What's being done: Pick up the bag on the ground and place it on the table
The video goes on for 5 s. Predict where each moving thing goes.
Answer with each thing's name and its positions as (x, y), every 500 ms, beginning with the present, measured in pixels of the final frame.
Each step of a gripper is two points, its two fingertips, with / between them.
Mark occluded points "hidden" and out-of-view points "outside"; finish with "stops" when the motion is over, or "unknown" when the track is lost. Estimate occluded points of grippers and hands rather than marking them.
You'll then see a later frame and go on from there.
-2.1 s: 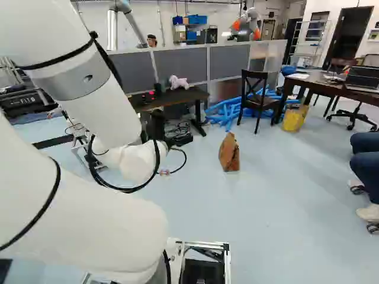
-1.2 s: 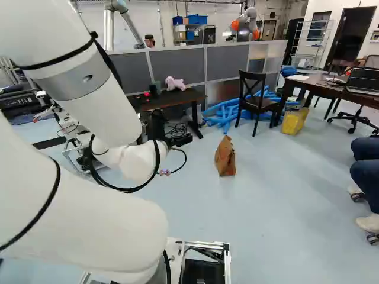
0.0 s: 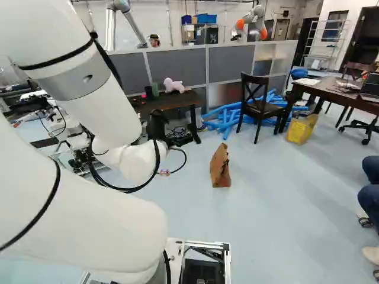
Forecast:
brown paper bag: (220, 167) (217, 173) (213, 178) (203, 185) (194, 191) (188, 198) (186, 201) stops
black robot gripper: (140, 167)/(165, 166) (140, 167)/(165, 166) (140, 167)/(165, 166) (140, 167)/(165, 166) (140, 167)/(165, 166) (140, 167)/(165, 166) (144, 163)/(168, 162) (149, 157)/(172, 156) (154, 151)/(176, 150) (158, 148)/(180, 147) (161, 149)/(184, 148)

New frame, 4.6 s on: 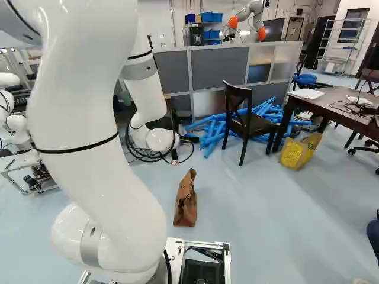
black robot gripper: (159, 148)/(181, 147) (162, 149)/(184, 149) (165, 150)/(188, 151) (169, 151)/(192, 153) (171, 157)/(194, 159) (172, 163)/(196, 165) (174, 170)/(197, 171) (175, 177)/(197, 177) (177, 182)/(198, 182) (179, 185)/(199, 185) (180, 188)/(200, 188)

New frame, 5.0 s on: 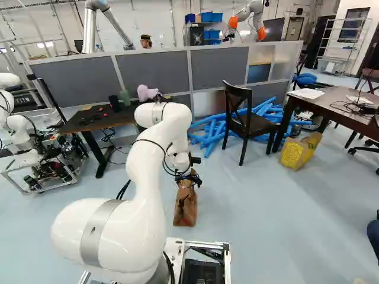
brown paper bag: (186, 201) (186, 201) (186, 201) (187, 201) (189, 203) (189, 205) (188, 206) (186, 208) (184, 208) stops
black robot gripper: (180, 188)/(200, 188) (181, 191)/(198, 191) (182, 193)/(197, 193) (185, 195)/(192, 195) (187, 194)/(190, 194) (186, 194)/(189, 194) (185, 195)/(188, 195) (183, 196)/(186, 196) (182, 197)/(185, 197) stops

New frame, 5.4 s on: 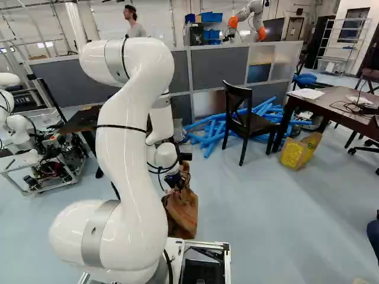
brown paper bag: (181, 208) (180, 207) (178, 206) (178, 204) (178, 201) (178, 196) (177, 190) (176, 184) (175, 177) (172, 170) (170, 164)
black robot gripper: (179, 195)/(182, 195) (178, 193)/(181, 193) (177, 191)/(180, 191) (177, 189)/(180, 189) (177, 185)/(180, 185) (178, 180)/(181, 180) (178, 173)/(181, 173) (177, 167)/(180, 167) (175, 161)/(178, 161) (173, 154)/(176, 154) (170, 146)/(173, 146)

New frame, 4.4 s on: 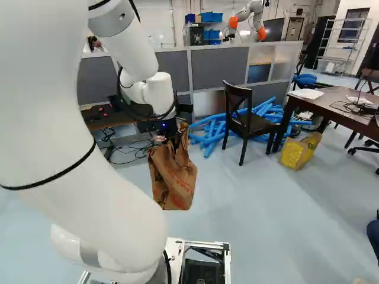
brown paper bag: (173, 172) (170, 165) (167, 159) (165, 152) (162, 146) (159, 139) (156, 133) (153, 125) (151, 119) stops
black robot gripper: (174, 155)/(176, 155) (171, 148)/(174, 148) (168, 141)/(171, 141) (166, 134)/(169, 134) (163, 127)/(166, 127) (161, 120)/(164, 120) (159, 113)/(162, 113) (157, 105)/(160, 105) (156, 99)/(159, 99) stops

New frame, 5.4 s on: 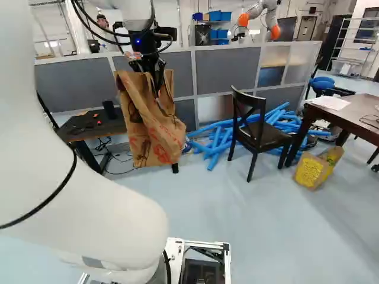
brown paper bag: (150, 119) (150, 119) (150, 119) (149, 119) (149, 119) (150, 118) (151, 117) (154, 118) (158, 118) (163, 120) (168, 123)
black robot gripper: (156, 98)/(159, 98) (156, 98)/(159, 98) (156, 98)/(159, 98) (156, 98)/(159, 98) (156, 98)/(159, 98) (156, 97)/(159, 97) (157, 97)/(160, 97) (159, 97)/(162, 97) (163, 98)/(166, 98) (166, 99)/(169, 99) (170, 103)/(173, 103)

